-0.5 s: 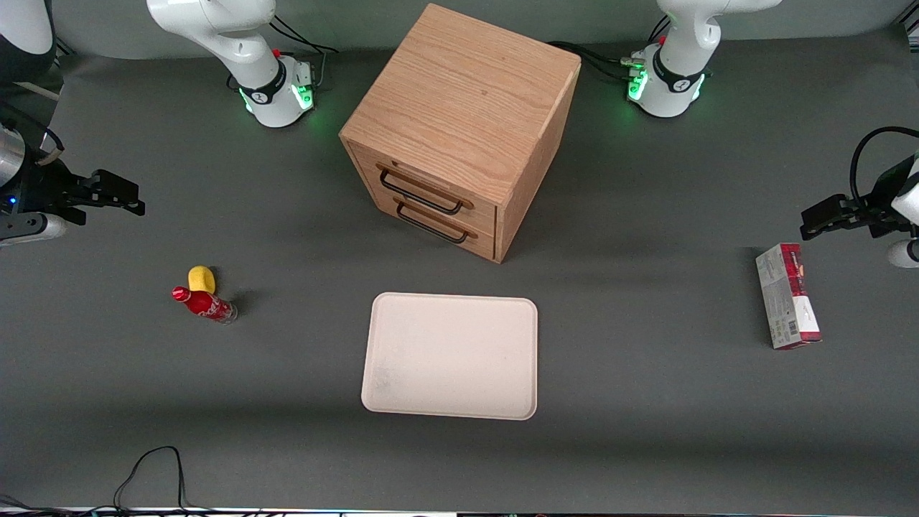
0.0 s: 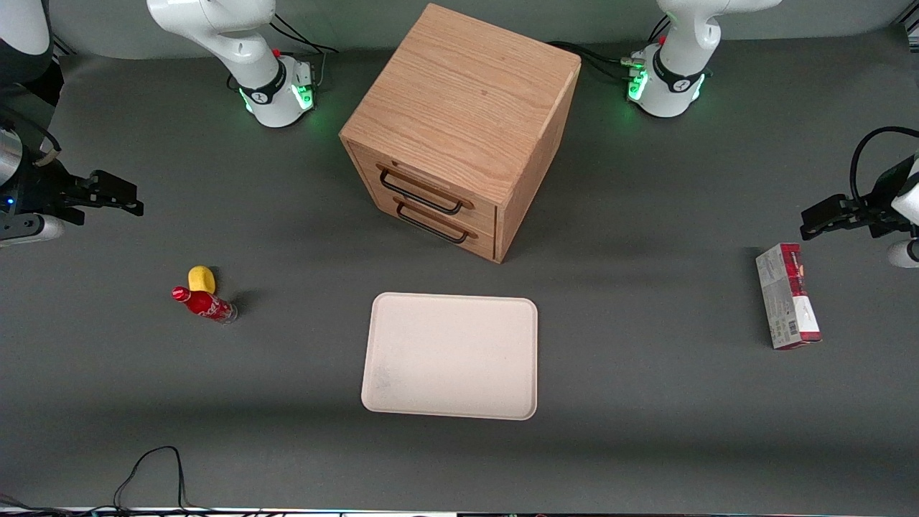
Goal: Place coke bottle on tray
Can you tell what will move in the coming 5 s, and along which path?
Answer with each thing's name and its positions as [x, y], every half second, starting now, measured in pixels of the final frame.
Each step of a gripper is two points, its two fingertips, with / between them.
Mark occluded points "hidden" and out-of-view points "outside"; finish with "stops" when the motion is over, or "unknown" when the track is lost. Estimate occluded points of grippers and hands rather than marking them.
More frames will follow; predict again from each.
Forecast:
gripper: [87, 220]/[141, 212] [85, 220]/[139, 212] [17, 221]/[73, 212] [6, 229]/[64, 220] [9, 230]/[67, 221] [48, 259]/[101, 249] [112, 291]/[157, 282] [149, 297]/[191, 289] [154, 296]/[196, 288] [159, 297]/[197, 290] [179, 297]/[193, 295]

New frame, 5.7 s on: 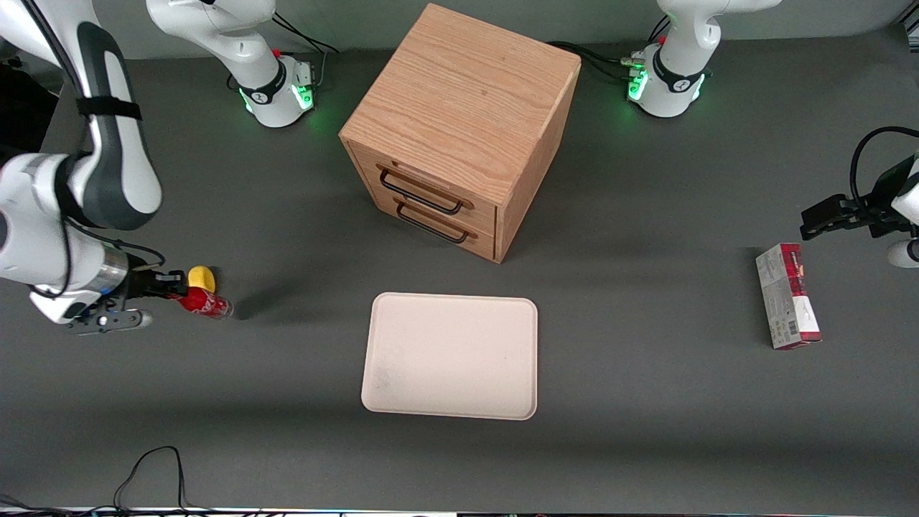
red coke bottle: [201, 302] [158, 266] [210, 305] [306, 358] [352, 373] [368, 373] [379, 374] stops
gripper: [170, 294]/[184, 292] [114, 257]/[132, 255] [162, 295]/[179, 296] [282, 352]/[296, 358] [332, 362]/[345, 369] [357, 357]/[370, 364] [359, 358]/[375, 367] [345, 354]/[384, 375] [271, 340]/[314, 360] [124, 274]/[173, 277] [87, 218]/[136, 213]

